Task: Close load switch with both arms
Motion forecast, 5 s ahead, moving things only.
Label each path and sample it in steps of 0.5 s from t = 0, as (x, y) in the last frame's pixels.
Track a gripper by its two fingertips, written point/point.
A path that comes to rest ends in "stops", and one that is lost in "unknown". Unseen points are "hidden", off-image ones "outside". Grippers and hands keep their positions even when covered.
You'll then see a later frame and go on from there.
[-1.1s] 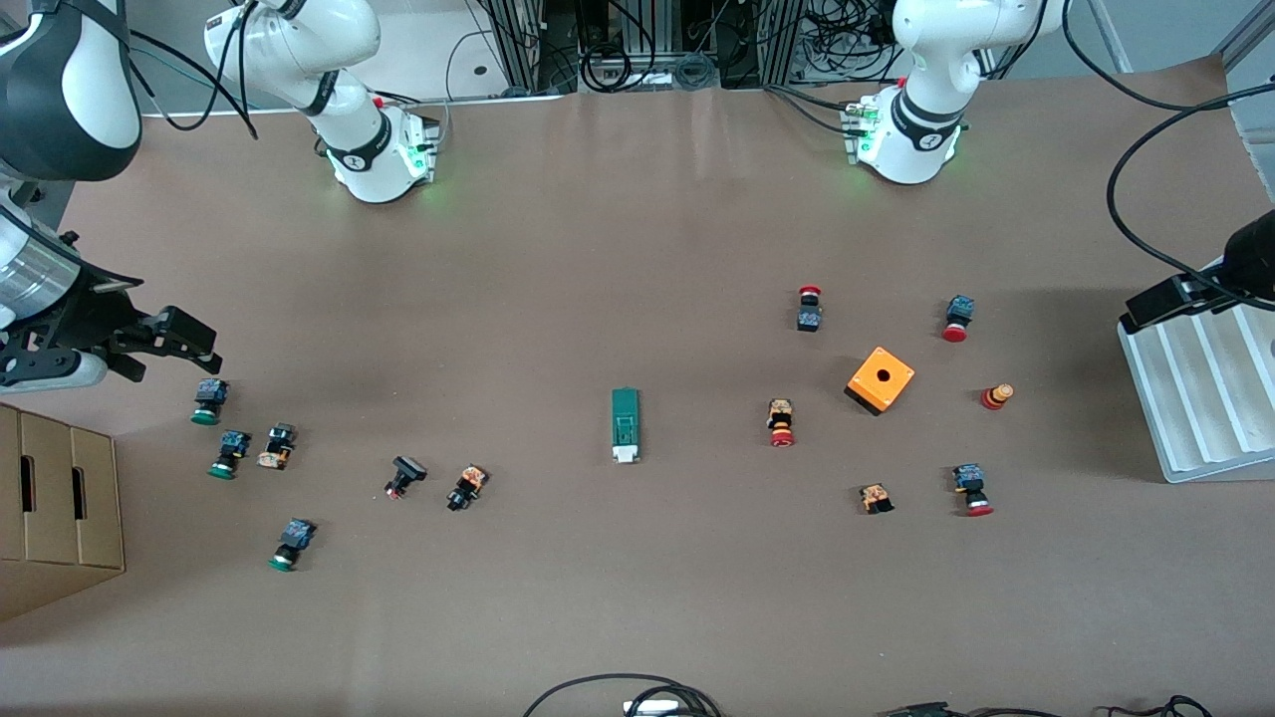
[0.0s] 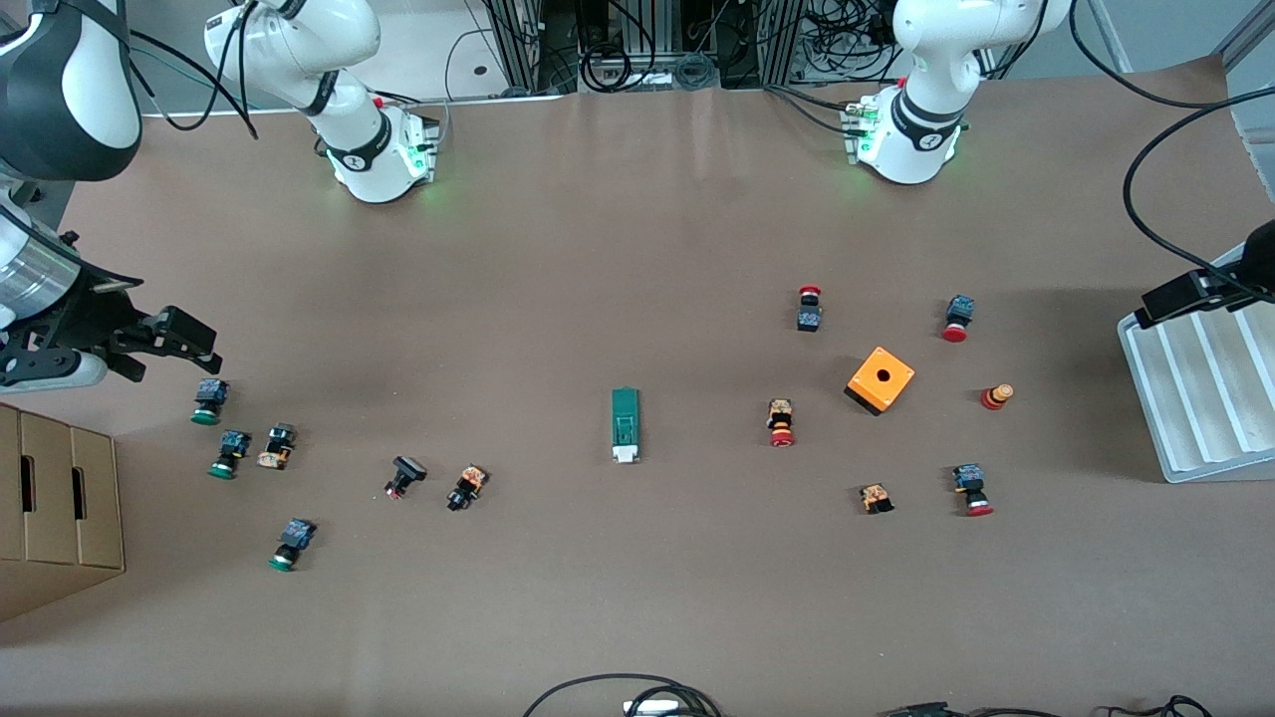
robot's left gripper: (1143, 320)/(1222, 303) (1142, 321)/(1221, 304) (1142, 322)/(1221, 306) (1142, 324)/(1222, 308) (1144, 325)/(1223, 308) (1147, 325)/(1227, 308) (1150, 325)/(1229, 308) (1162, 325)/(1241, 306) stops

